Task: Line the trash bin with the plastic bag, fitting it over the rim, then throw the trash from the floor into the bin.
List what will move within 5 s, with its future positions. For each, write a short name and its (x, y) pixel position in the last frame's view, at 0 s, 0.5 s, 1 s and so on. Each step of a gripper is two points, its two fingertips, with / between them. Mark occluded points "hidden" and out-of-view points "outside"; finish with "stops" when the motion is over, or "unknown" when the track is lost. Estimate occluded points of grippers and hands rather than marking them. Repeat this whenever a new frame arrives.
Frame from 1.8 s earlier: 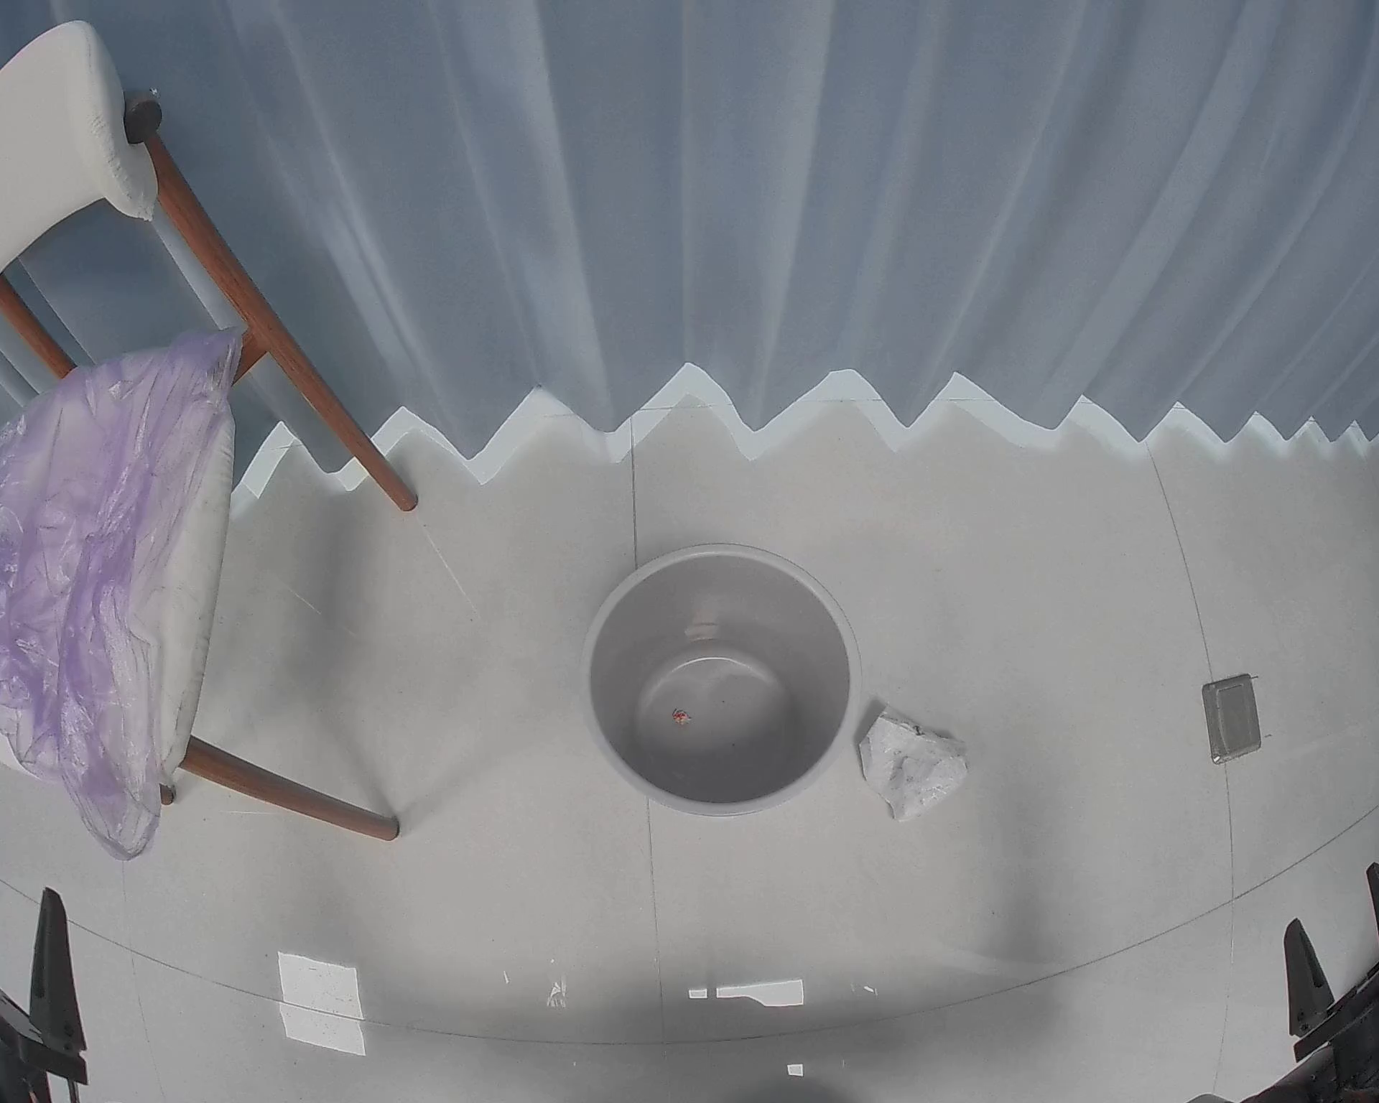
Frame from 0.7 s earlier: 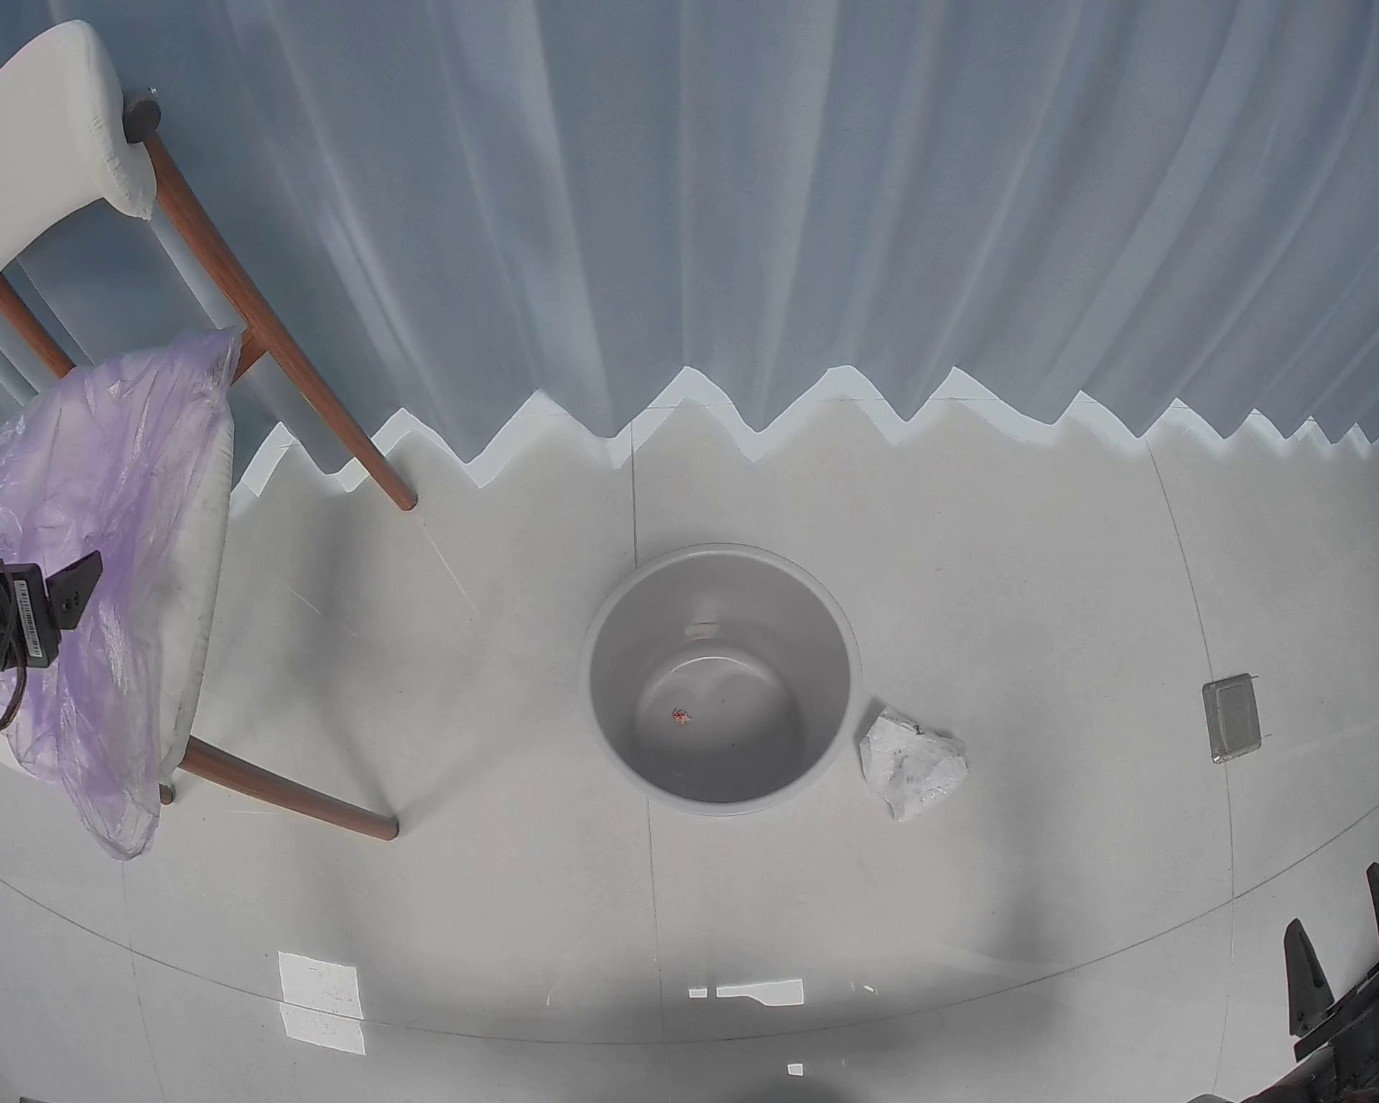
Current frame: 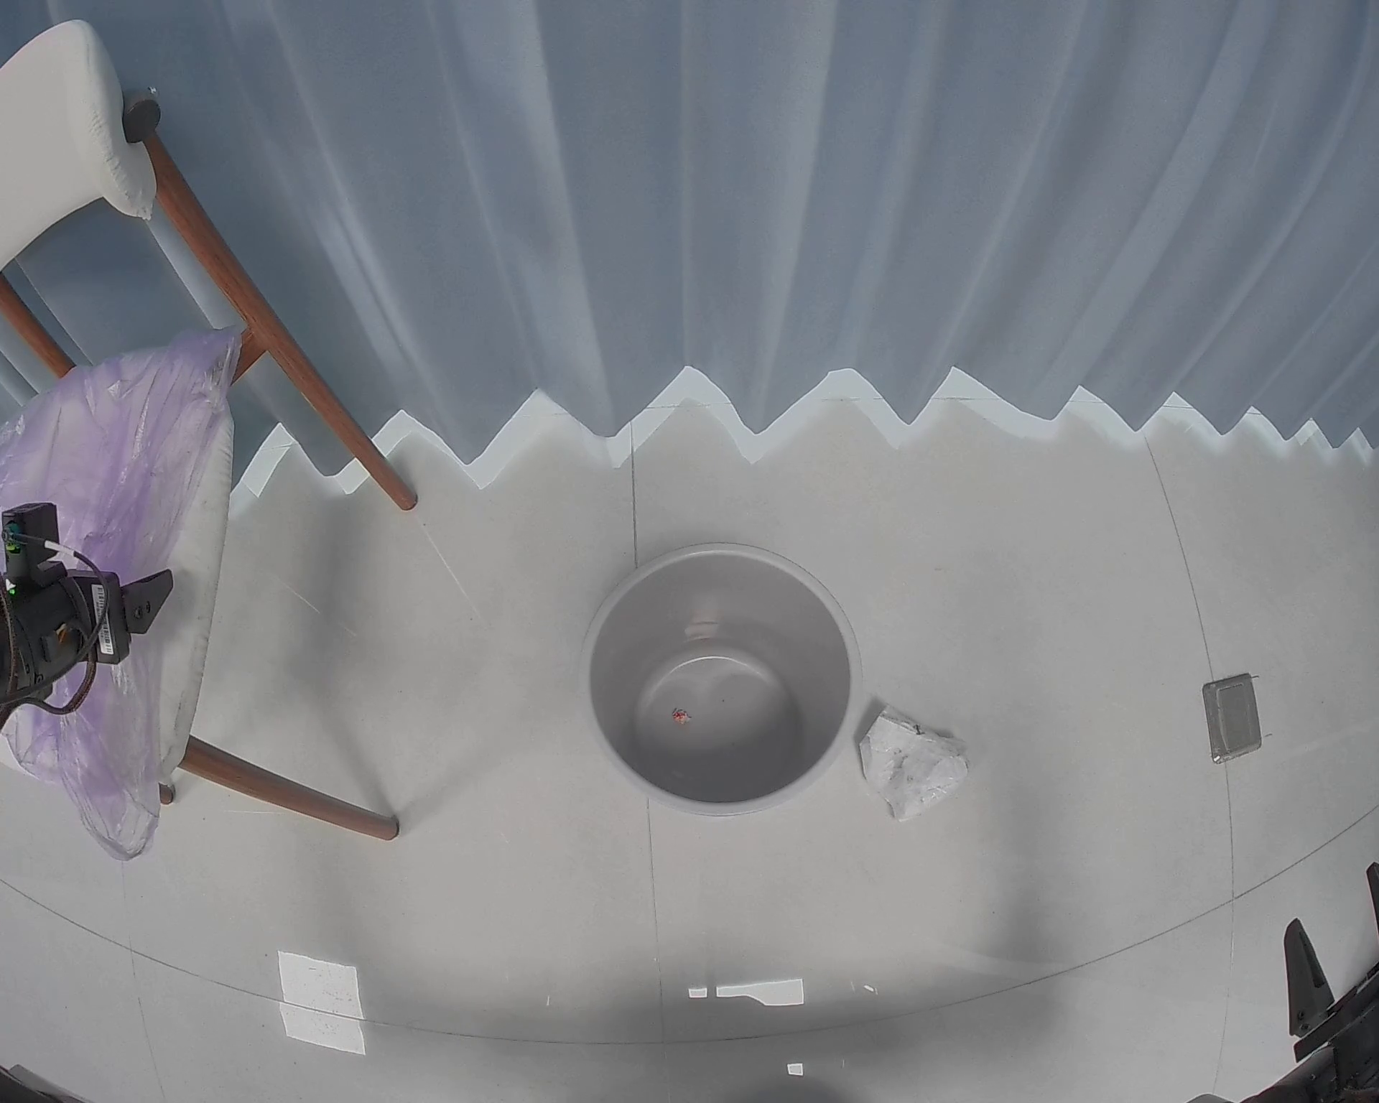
purple plastic bag: (99, 556) (101, 547) (277, 536) (474, 528) (651, 625) (694, 657) (679, 662) (663, 666) (669, 672) (689, 678) (702, 678)
robot's left gripper: (77, 575)/(165, 579) (122, 571)/(127, 571) (258, 530)/(262, 530) (514, 586)/(520, 588) (663, 569)/(670, 572) (608, 623)/(614, 626) (527, 587)/(533, 589) (621, 663)/(627, 666) (678, 703)/(684, 707) (723, 719)/(730, 723) (746, 732)/(752, 736)
robot's right gripper: (1296, 926)/(1370, 875) (1296, 926)/(1370, 875) (1296, 925)/(1370, 875) (1296, 925)/(1370, 874) (1297, 924)/(1371, 874) (1297, 924)/(1371, 874) (1297, 925)/(1370, 875) (1295, 926)/(1370, 875) (1350, 815)/outside (1172, 665)/(1227, 647) (825, 573)/(912, 572)

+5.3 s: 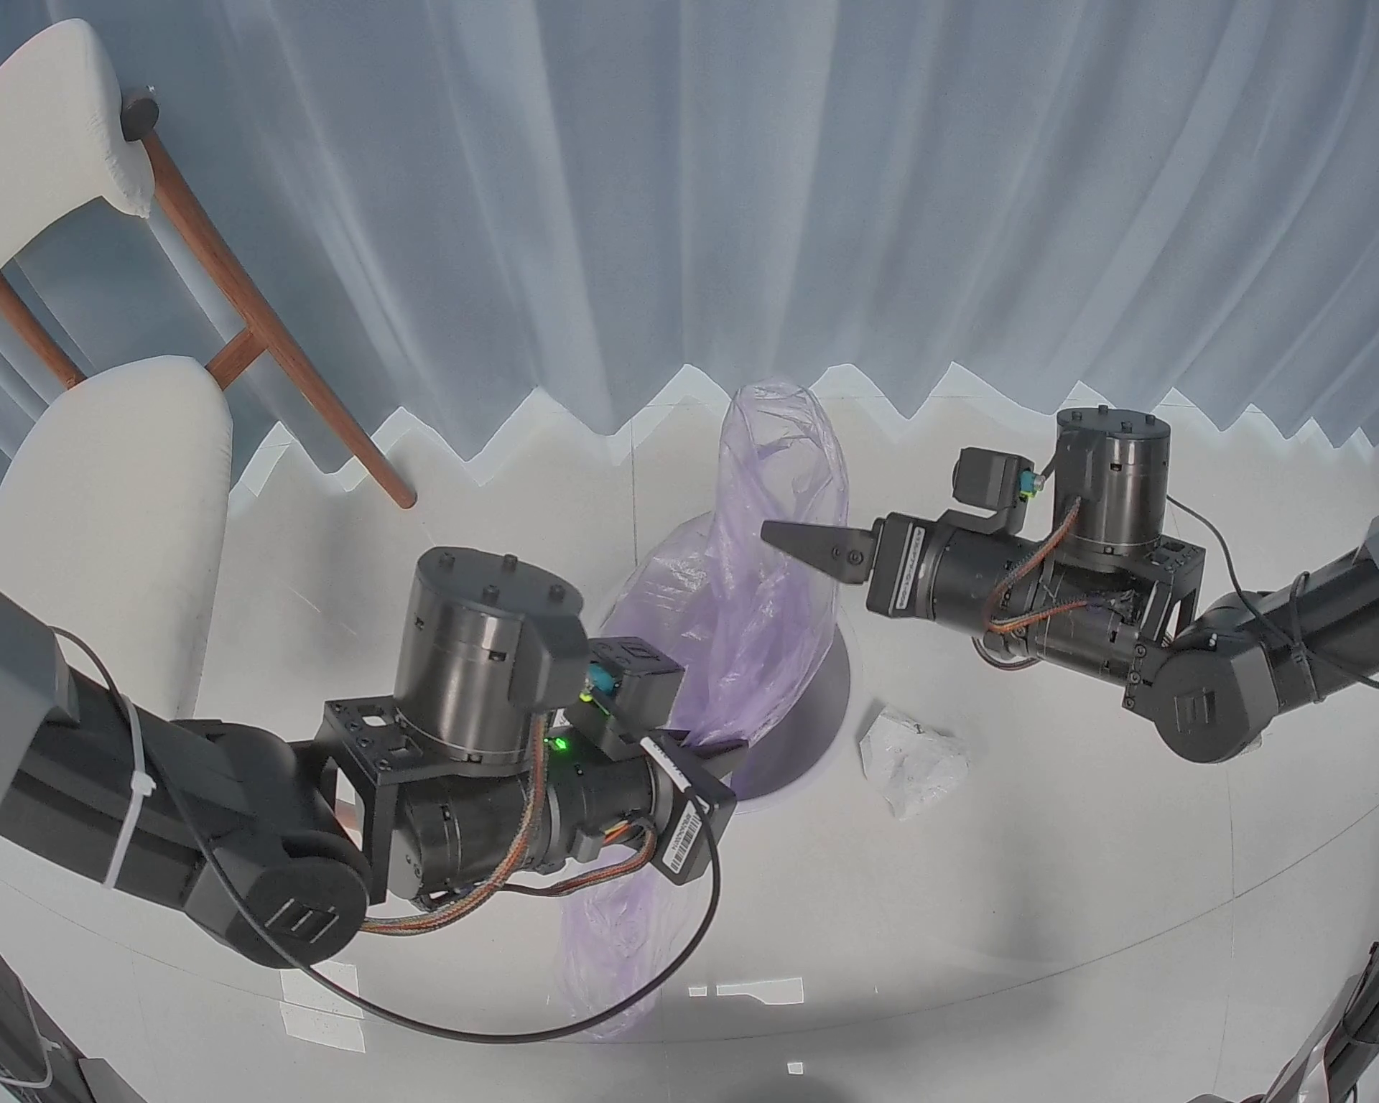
purple plastic bag: (702, 681) (683, 676) (692, 676) (699, 667) (705, 662) (709, 660) (713, 657) (744, 603) (733, 574) (719, 598) (714, 618)
robot's left gripper: (734, 744)/(740, 749) (713, 733)/(719, 738) (712, 723)/(718, 727) (646, 662)/(730, 702) (573, 655)/(697, 691) (530, 736)/(647, 779) (642, 710)/(654, 714) (615, 566)/(620, 565) (591, 528)/(595, 527) (547, 546)/(552, 544) (545, 595)/(549, 593)
robot's right gripper: (772, 534)/(860, 545) (783, 472)/(864, 514) (784, 529)/(816, 541) (806, 526)/(811, 526) (827, 529)/(832, 529) (839, 523)/(844, 523) (844, 513)/(850, 513) (936, 495)/(940, 496) (889, 532)/(893, 532) (897, 543)/(901, 544) (906, 592)/(919, 593)

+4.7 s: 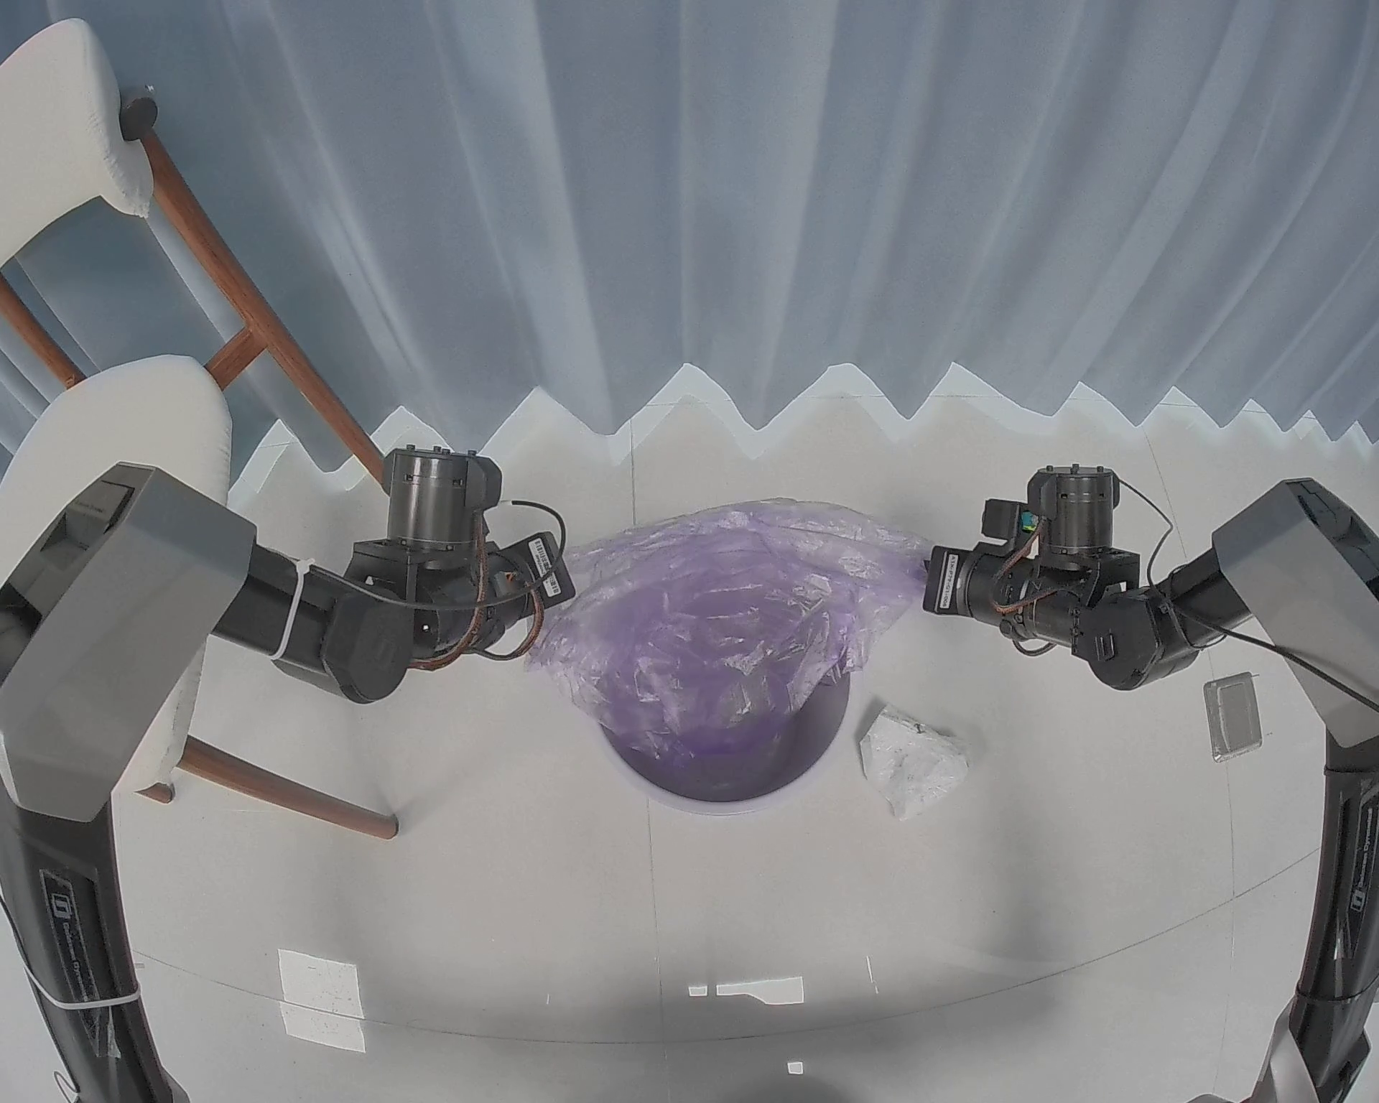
purple plastic bag: (722, 620) (709, 616) (709, 616) (711, 615) (720, 634) (744, 676) (767, 695) (771, 694) (768, 699) (755, 704) (742, 704)
robot's left gripper: (544, 576)/(548, 574) (529, 574)/(563, 561) (533, 590)/(640, 563) (587, 639)/(691, 645) (692, 751)/(697, 753) (772, 905)/(776, 909) (784, 919)/(787, 922) (799, 897)/(803, 900) (794, 896)/(798, 900) (788, 893)/(793, 897) (764, 856)/(773, 862)
robot's right gripper: (905, 571)/(909, 571) (883, 573)/(946, 579) (847, 591)/(921, 615) (839, 569)/(915, 593) (846, 562)/(923, 586) (904, 586)/(980, 599) (923, 624)/(999, 635) (847, 643)/(928, 663) (810, 665)/(893, 670) (792, 664)/(877, 662) (766, 664)/(856, 656)

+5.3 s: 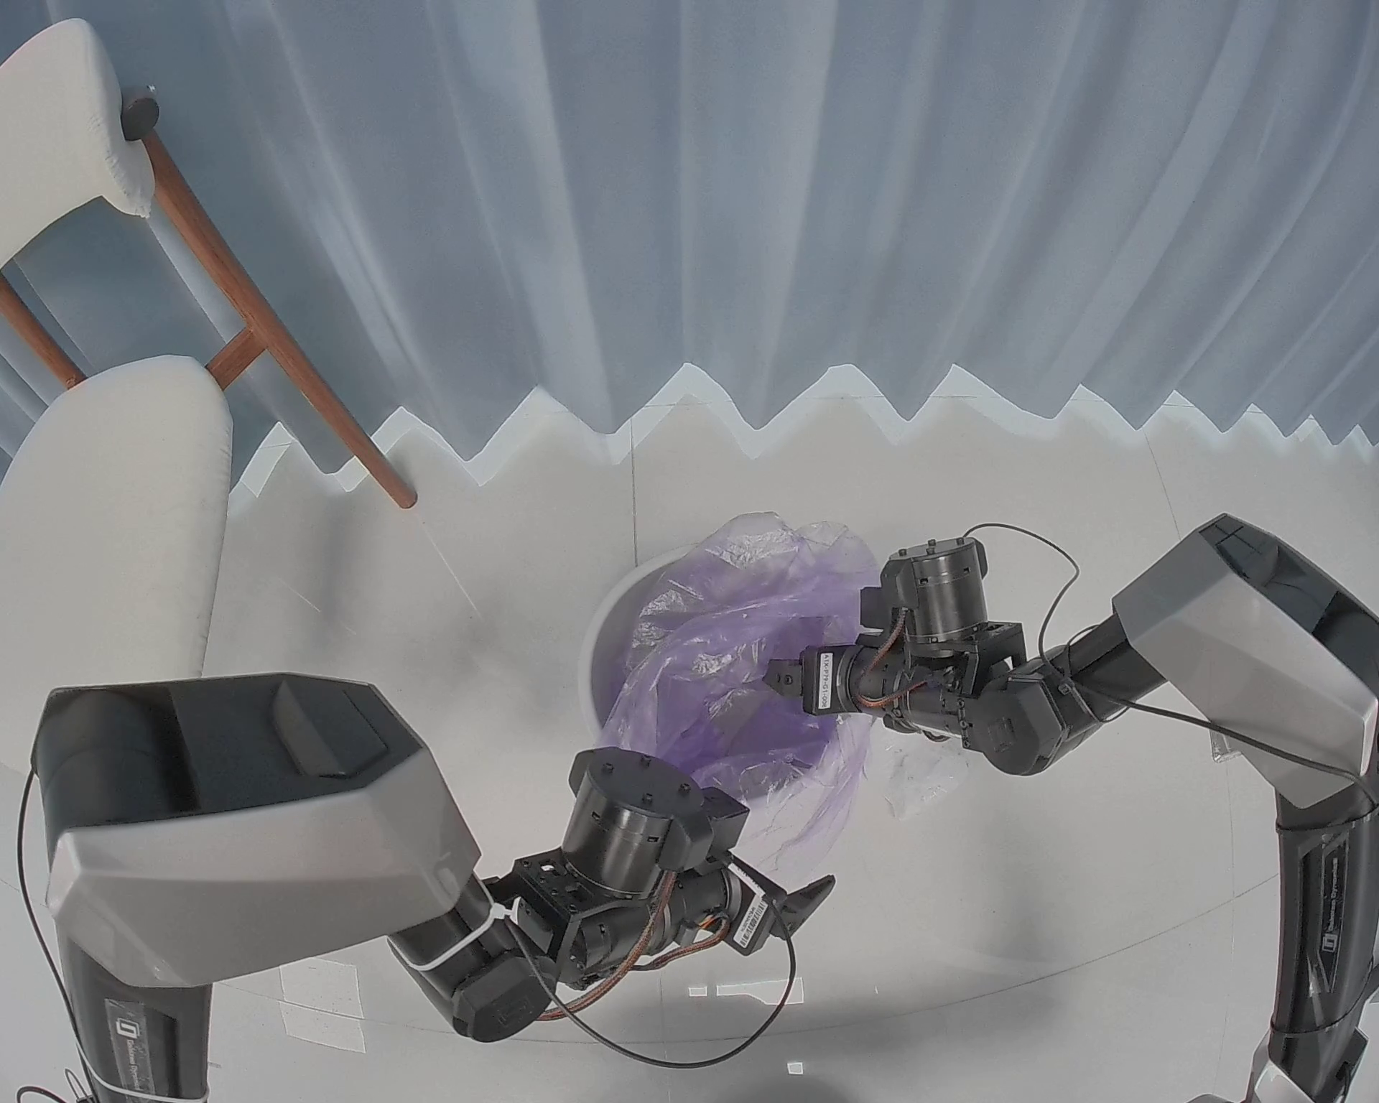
purple plastic bag: (737, 704) (721, 733) (708, 758) (705, 761) (706, 762) (715, 764) (721, 755) (729, 736) (753, 692) (768, 659) (771, 670)
gray trash bin: (717, 679) (702, 698) (699, 722) (698, 727) (694, 724) (706, 753) (707, 780) (714, 777) (758, 678) (775, 632) (782, 623)
robot's left gripper: (731, 817)/(825, 879) (682, 730)/(794, 789) (655, 623)/(776, 690) (585, 619)/(706, 697) (603, 705)/(703, 790) (641, 660)/(647, 664) (571, 584)/(578, 586) (538, 640)/(544, 642) (527, 686)/(532, 688) (553, 702)/(559, 704) (520, 637)/(525, 639)
robot's right gripper: (763, 668)/(853, 661) (805, 671)/(817, 670) (809, 682)/(822, 681) (806, 695)/(819, 693) (804, 690)/(817, 689) (815, 702)/(828, 700) (825, 769)/(838, 765) (856, 707)/(869, 703) (904, 604)/(916, 606) (914, 569)/(925, 576) (923, 572)/(933, 581)

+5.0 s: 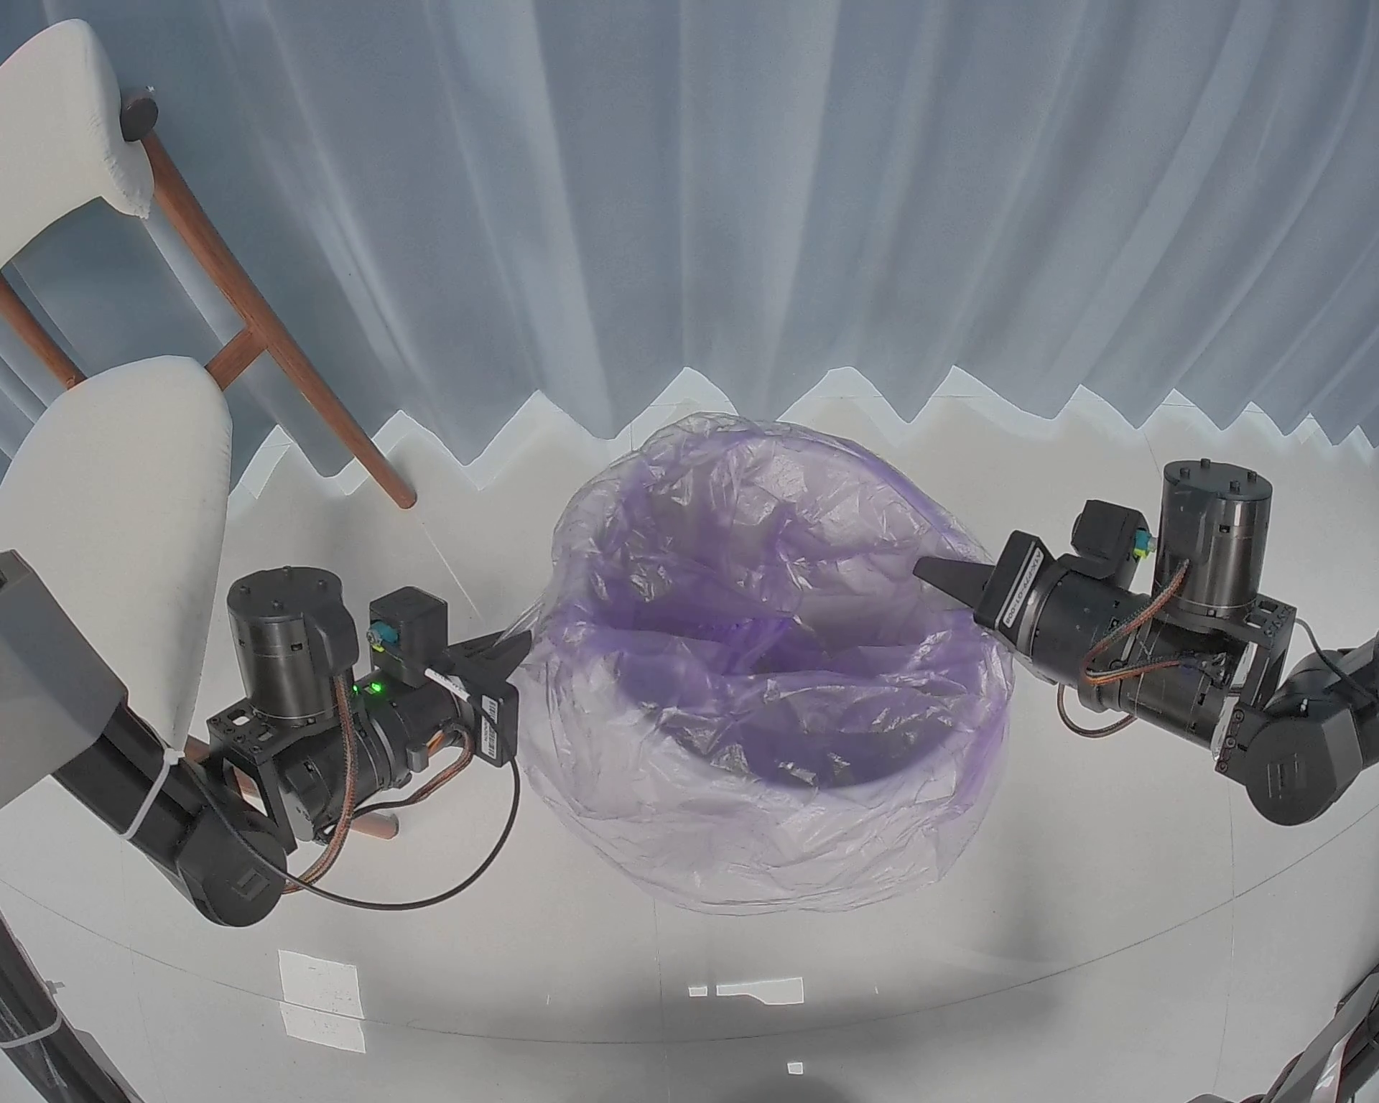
purple plastic bag: (771, 670) (781, 686) (768, 723) (732, 751) (707, 747) (730, 718) (777, 670) (814, 608) (829, 602) (837, 594) (845, 588)
gray trash bin: (782, 623) (788, 642) (770, 695) (733, 737) (712, 737) (759, 701) (826, 645) (833, 599) (848, 599) (862, 599) (864, 600)
crumpled white paper: hidden hidden hidden hidden hidden hidden hidden (921, 781) (924, 810) stops
robot's left gripper: (520, 637)/(525, 639) (441, 616)/(552, 661) (408, 696)/(511, 739) (464, 786)/(575, 834) (519, 768)/(553, 780) (550, 743)/(556, 744) (551, 735)/(557, 737) (654, 643)/(659, 644) (702, 572)/(708, 573) (755, 547)/(761, 548) (781, 561)/(787, 562)
robot's right gripper: (923, 572)/(933, 581) (922, 584)/(933, 591) (884, 613)/(897, 612) (824, 640)/(838, 636) (795, 641)/(810, 637) (769, 649)/(836, 630) (754, 664)/(858, 634) (815, 624)/(913, 604) (884, 575)/(973, 565) (900, 564)/(985, 565) (897, 544)/(982, 538)

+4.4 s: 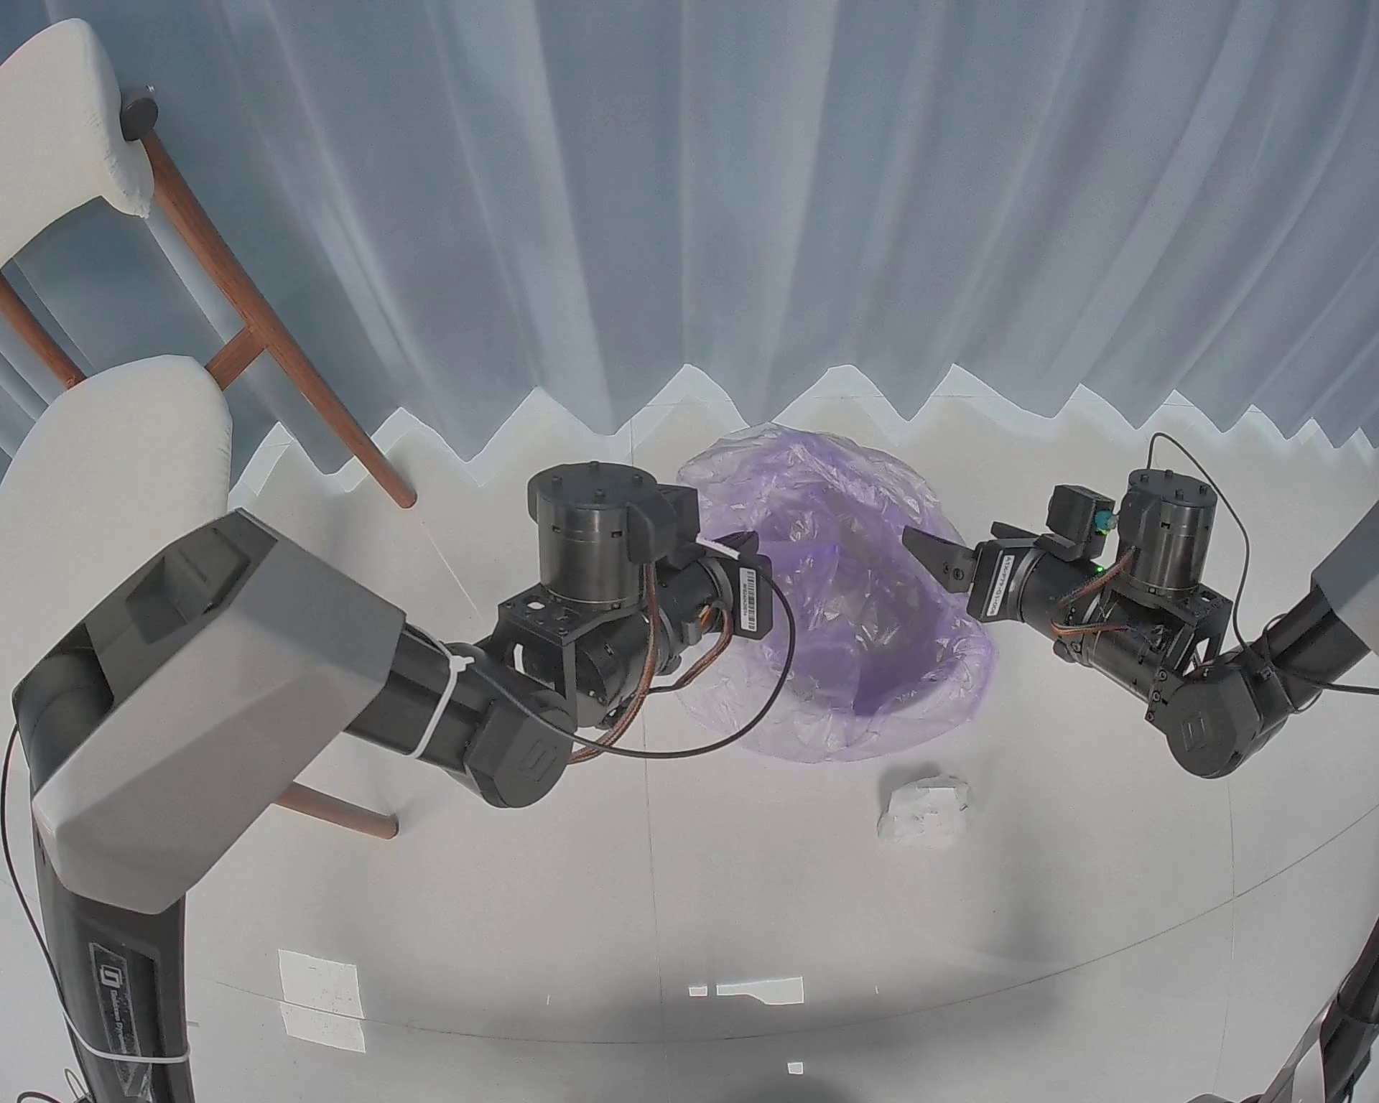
purple plastic bag: (836, 595) (843, 589) (850, 584) (855, 584) (857, 587) (855, 600) (863, 649) (873, 683) stops
gray trash bin: (862, 599) (864, 600) (865, 601) (866, 601) (866, 601) (866, 613) (862, 671) (875, 704) stops
crumpled white paper: (924, 810) (924, 810) (924, 810) (924, 810) (924, 810) (925, 820) (928, 869) (931, 885) stops
robot's left gripper: (746, 539)/(751, 540) (777, 559)/(783, 560) (789, 554)/(795, 555) (780, 542)/(792, 544) (688, 554)/(806, 563) (630, 580)/(746, 599) (640, 547)/(764, 557) (733, 596)/(834, 529) (708, 602)/(816, 561) (629, 646)/(741, 679) (660, 749)/(764, 773)
robot's right gripper: (909, 541)/(994, 538) (901, 542)/(986, 538) (922, 520)/(936, 519) (963, 478)/(967, 478) (983, 478)/(987, 478) (985, 494)/(990, 494) (986, 511)/(991, 511) (995, 552)/(999, 552) (1001, 570)/(1015, 570) (997, 573)/(1068, 572) (1041, 560)/(1109, 561)

